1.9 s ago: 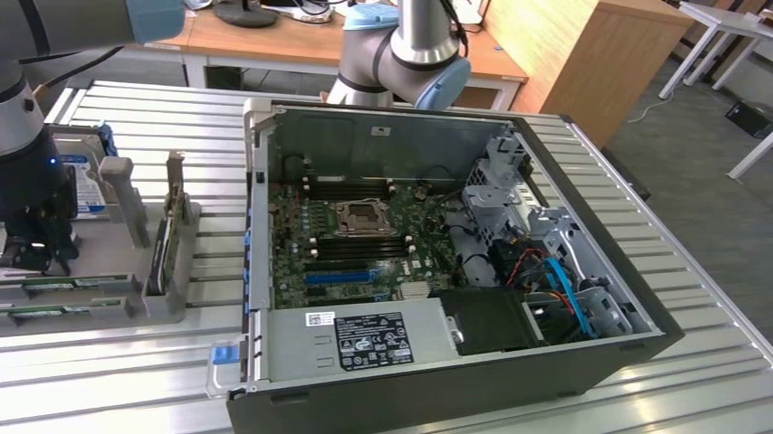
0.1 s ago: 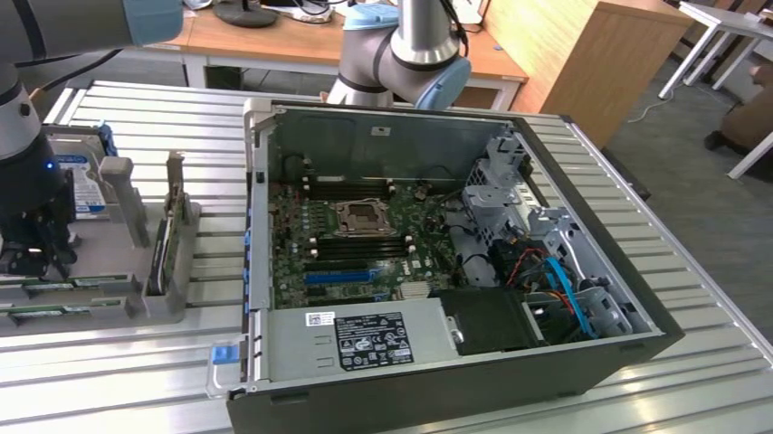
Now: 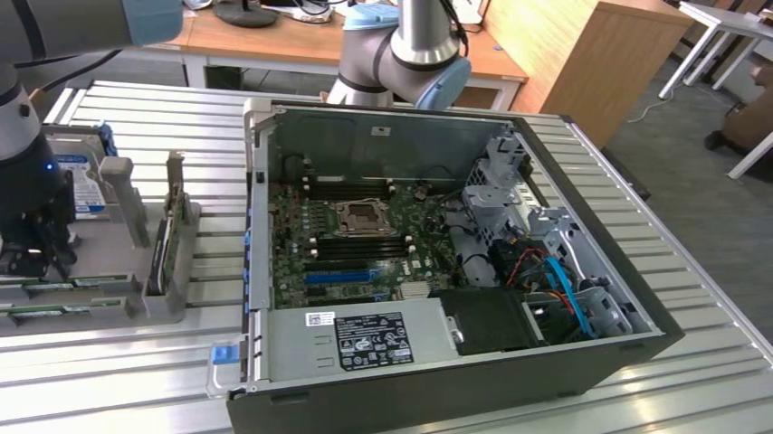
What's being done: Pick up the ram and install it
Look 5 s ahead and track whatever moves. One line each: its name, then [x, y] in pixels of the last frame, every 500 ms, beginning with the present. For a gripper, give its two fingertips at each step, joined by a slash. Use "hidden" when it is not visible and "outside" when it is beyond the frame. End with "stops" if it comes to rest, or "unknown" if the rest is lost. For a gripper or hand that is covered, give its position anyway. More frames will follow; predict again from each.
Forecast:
black robot gripper: [58, 291]/[66, 278] [56, 296]/[64, 284] [55, 298]/[63, 286] [54, 300]/[63, 288] [54, 300]/[63, 288] [54, 301]/[63, 289] stops

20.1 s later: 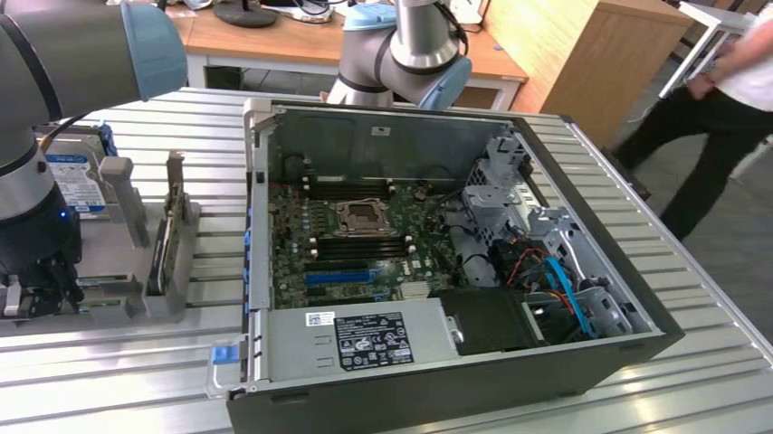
green RAM stick: [60, 310] [60, 310] [60, 310] [60, 310] [60, 310] [60, 310] [60, 309] [60, 308] [57, 305] [53, 298] [48, 289]
black robot gripper: [73, 313]/[76, 310] [74, 313]/[78, 310] [75, 313]/[79, 310] [75, 313]/[79, 310] [75, 313]/[79, 310] [75, 312]/[79, 309] [74, 311]/[78, 307] [74, 310]/[78, 306] [72, 306]/[76, 302] [68, 298]/[71, 294] [63, 288]/[66, 284]

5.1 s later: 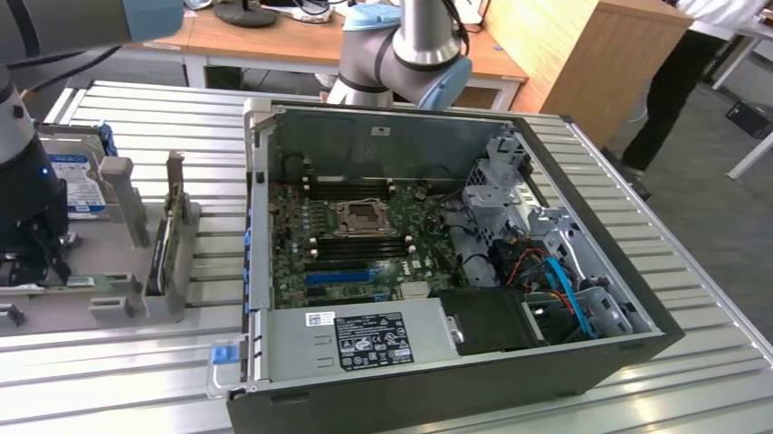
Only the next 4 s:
green RAM stick: [47, 287] [39, 275] [32, 263] [25, 251] [18, 239] [11, 228] [7, 218] [3, 208] [0, 198]
black robot gripper: [62, 286]/[65, 282] [54, 273]/[58, 269] [47, 260]/[51, 257] [40, 248]/[44, 245] [32, 236]/[35, 233] [24, 224]/[28, 221] [18, 216]/[22, 212] [12, 206]/[16, 202] [6, 195]/[10, 192]

